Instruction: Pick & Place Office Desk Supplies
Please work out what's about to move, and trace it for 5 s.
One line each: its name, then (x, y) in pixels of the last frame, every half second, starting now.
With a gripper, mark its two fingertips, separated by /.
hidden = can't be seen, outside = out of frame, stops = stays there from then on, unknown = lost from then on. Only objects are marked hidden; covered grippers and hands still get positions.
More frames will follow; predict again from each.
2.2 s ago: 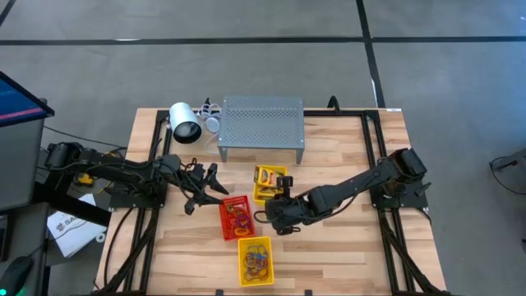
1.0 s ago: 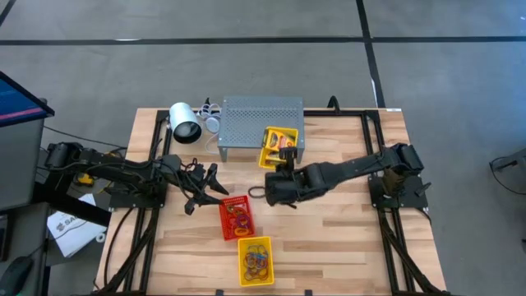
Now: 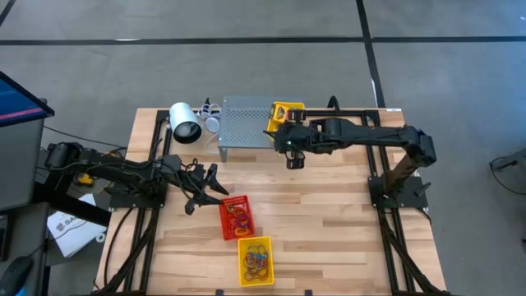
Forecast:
robot's left gripper: (229, 195)/(224, 203) (229, 195)/(224, 203) (229, 195)/(224, 203) (229, 194)/(225, 202) (229, 193)/(225, 202) (229, 193)/(225, 202) (229, 193)/(225, 201) (229, 191)/(225, 199) (229, 206)/(225, 215) (236, 234)/(233, 244) (241, 234)/(241, 244)
robot's right gripper: (284, 137)/(284, 137) (287, 135)/(287, 135) (287, 136)/(287, 136) (290, 137)/(290, 137) (290, 139)/(290, 137) (292, 141)/(292, 135) (292, 141)/(293, 128) (304, 166)/(302, 151) (309, 209)/(302, 193) (297, 228)/(290, 212) (293, 242)/(286, 227)

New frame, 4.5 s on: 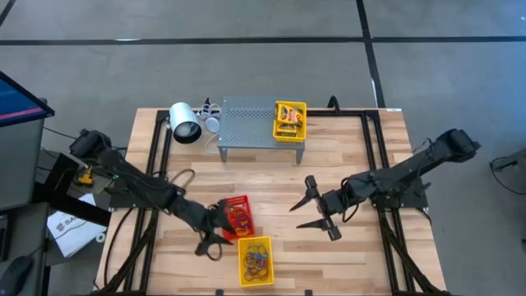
red basket with colorful bands: (236, 217) (236, 217) (236, 217) (236, 217) (235, 217) (235, 216) (233, 213) (232, 210) (230, 206) (228, 202) (228, 195)
robot's left gripper: (236, 234)/(233, 244) (241, 234)/(241, 244) (237, 236)/(236, 246) (237, 236)/(237, 245) (235, 234)/(235, 243) (234, 235)/(234, 245) (235, 236)/(235, 240) (232, 228)/(232, 228) (225, 223)/(225, 223) (224, 220)/(224, 221) (226, 215)/(226, 215)
robot's right gripper: (297, 228)/(290, 212) (293, 242)/(286, 227) (294, 248)/(286, 233) stops

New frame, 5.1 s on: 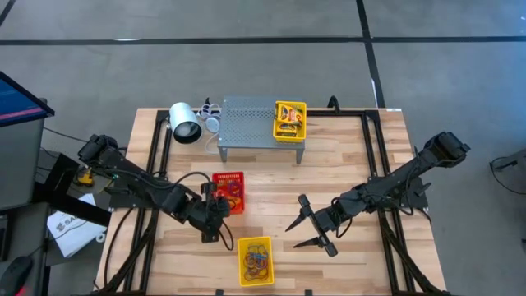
red basket with colorful bands: (228, 193) (236, 173) (245, 142) (250, 129) (253, 124) (256, 123) stops
robot's left gripper: (225, 212)/(225, 213) (232, 192)/(232, 192) (241, 160)/(241, 160) (242, 141)/(242, 141) (249, 142)/(249, 142) (253, 138)/(253, 138) (255, 139)/(255, 140) (257, 137)/(257, 139) (259, 131)/(259, 140) (254, 124)/(255, 136) (242, 165)/(240, 177)
robot's right gripper: (294, 248)/(286, 233) (294, 248)/(286, 233) (292, 245)/(285, 229) (298, 231)/(292, 215) (298, 216)/(293, 200) stops

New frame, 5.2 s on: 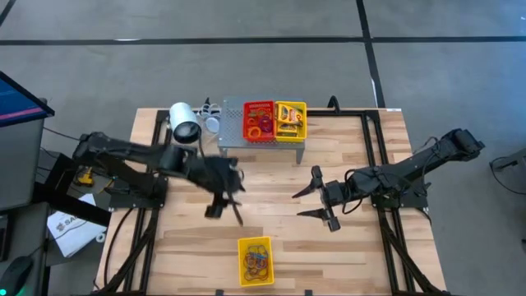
yellow basket with rubber bands: (256, 261) (256, 261) (256, 261) (256, 261) (256, 261) (256, 261) (256, 261) (255, 260) (254, 258) (252, 249) (253, 234)
robot's left gripper: (245, 190)/(241, 203) (246, 219)/(244, 231) (249, 237)/(247, 249) (245, 261)/(241, 274) (251, 256)/(249, 264) (254, 252)/(254, 252) (255, 249)/(255, 250) (254, 249)/(254, 249) (253, 241)/(253, 241) (253, 231)/(253, 231) (254, 214)/(254, 214)
robot's right gripper: (297, 215)/(292, 199) (286, 235)/(281, 219) (282, 248)/(277, 234) (284, 252)/(278, 238) (284, 252)/(278, 238) (286, 245)/(282, 229) (291, 248)/(288, 231) stops

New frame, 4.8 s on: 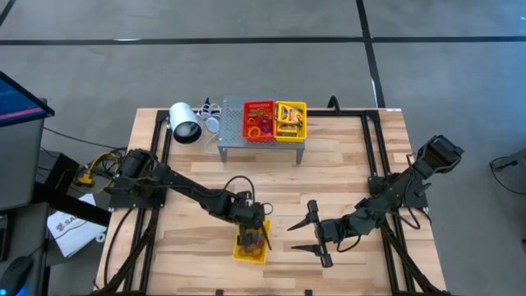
yellow basket with rubber bands: (252, 240) (253, 226) (253, 224) (253, 224) (253, 224) (253, 223) (253, 221) (252, 220) (250, 216) (244, 210) (238, 203)
robot's left gripper: (254, 222)/(254, 222) (255, 208)/(255, 208) (251, 222)/(251, 222) (250, 245)/(247, 258) (251, 243)/(250, 256) (251, 242)/(249, 253) (250, 239)/(249, 246) (250, 239)/(250, 240) (244, 237)/(244, 237) (239, 227)/(239, 227) (234, 220)/(234, 220)

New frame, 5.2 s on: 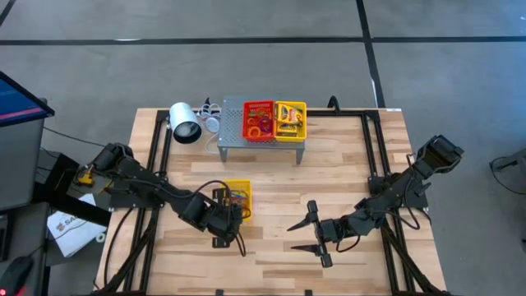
yellow basket with rubber bands: (236, 201) (228, 178) (224, 154) (222, 135) (224, 125) (227, 119) stops
robot's left gripper: (233, 218)/(233, 218) (227, 200)/(227, 200) (223, 169)/(223, 170) (220, 147)/(220, 147) (219, 138)/(219, 139) (225, 136)/(225, 137) stops
robot's right gripper: (291, 248)/(287, 232) (291, 248)/(287, 232) (291, 248)/(287, 232) (290, 247)/(287, 231) (282, 231)/(280, 215) (286, 217)/(284, 201) (285, 211)/(283, 195) (283, 206)/(281, 191) stops

